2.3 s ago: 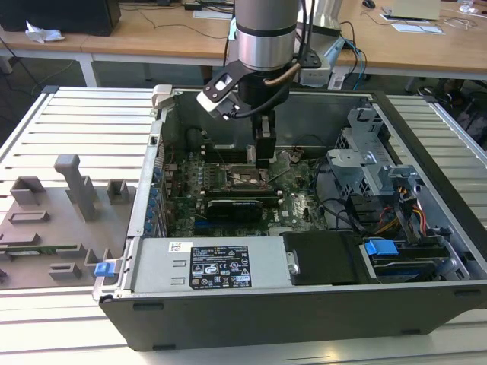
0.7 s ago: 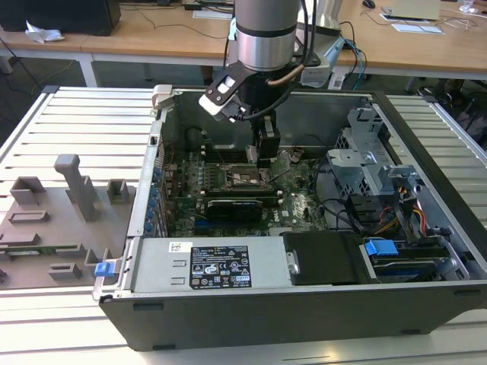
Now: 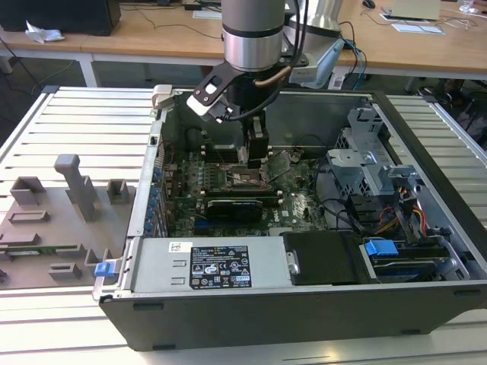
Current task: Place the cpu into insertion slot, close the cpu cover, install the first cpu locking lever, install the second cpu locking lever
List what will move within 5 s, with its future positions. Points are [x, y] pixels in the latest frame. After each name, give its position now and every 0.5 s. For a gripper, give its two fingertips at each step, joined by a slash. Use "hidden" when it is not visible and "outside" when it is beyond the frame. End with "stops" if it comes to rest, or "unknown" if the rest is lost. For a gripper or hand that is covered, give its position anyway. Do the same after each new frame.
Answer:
gripper: [254, 167]/[250, 150] [252, 164]/[249, 147] [251, 157]/[248, 141] [250, 160]/[247, 144] [250, 162]/[247, 146] [250, 164]/[247, 148] [250, 165]/[247, 149] [250, 167]/[246, 151] [249, 168]/[246, 152] stops

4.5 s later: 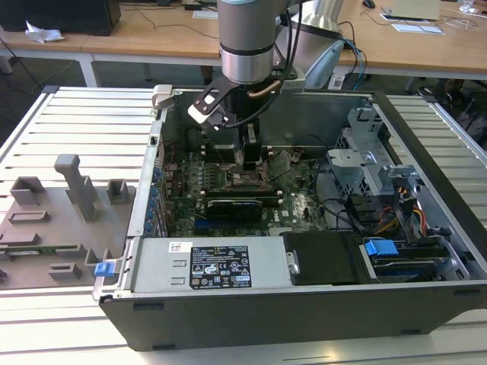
silver square CPU: [247, 158] [247, 160] [247, 161] [247, 162] [247, 163] [247, 165] [247, 166] [247, 167] stops
gripper: [249, 169]/[246, 153] [249, 171]/[246, 155] [249, 172]/[246, 156] [249, 173]/[246, 157] [249, 175]/[246, 159] [248, 176]/[246, 160] [248, 177]/[245, 161] stops

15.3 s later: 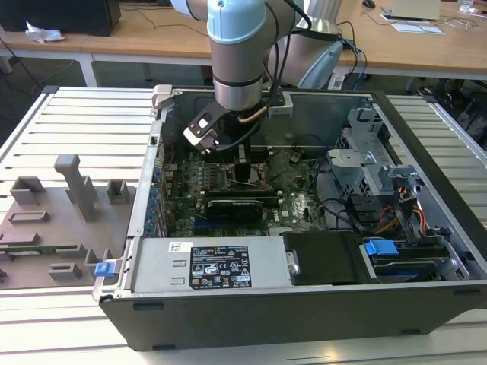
gripper: [242, 185]/[240, 167] [242, 185]/[240, 167] [242, 182]/[240, 165] [243, 178]/[242, 166] [244, 172]/[244, 167] [247, 168]/[247, 168] [250, 163]/[250, 163] [252, 153]/[252, 153] [253, 144]/[253, 144] [254, 137]/[253, 137] [254, 136]/[254, 136]

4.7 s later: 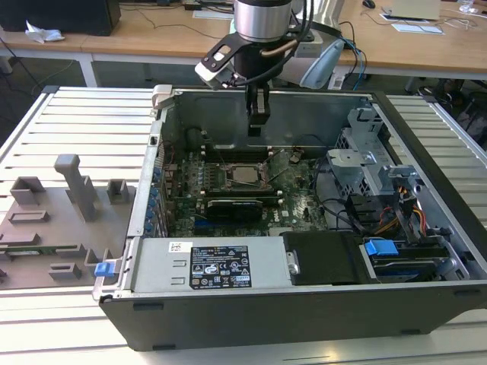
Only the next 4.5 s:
gripper: [254, 136]/[254, 136] [254, 136]/[254, 136] [254, 136]/[254, 136] [258, 136]/[258, 136] [270, 136]/[270, 136] [282, 136]/[282, 136] [293, 136]/[293, 136] [298, 136]/[298, 136] [305, 136]/[305, 136] [307, 136]/[307, 135]

